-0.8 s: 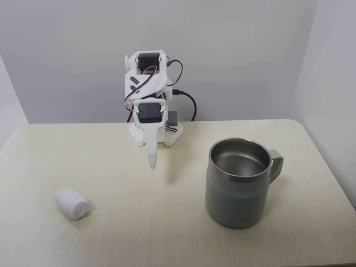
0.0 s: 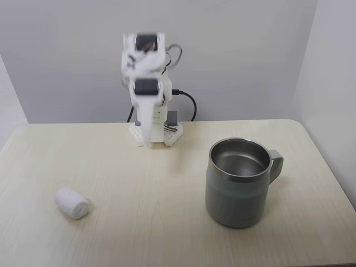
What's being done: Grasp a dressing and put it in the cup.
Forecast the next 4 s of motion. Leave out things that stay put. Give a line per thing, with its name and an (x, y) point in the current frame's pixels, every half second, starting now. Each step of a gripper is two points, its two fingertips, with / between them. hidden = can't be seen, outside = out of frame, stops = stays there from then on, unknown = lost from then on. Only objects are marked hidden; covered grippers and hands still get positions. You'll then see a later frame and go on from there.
white gauze roll: (72, 203) (72, 203) (72, 203) (73, 196) (81, 163) (88, 129) (107, 104) (171, 113) (235, 123)
white robot gripper: (147, 147)/(147, 144) (95, 158)/(109, 146) (58, 178)/(81, 158) (62, 206)/(82, 181) (65, 172)/(84, 153) (69, 138)/(85, 126) (86, 113)/(99, 106) (155, 127)/(160, 118) (224, 141)/(221, 129)

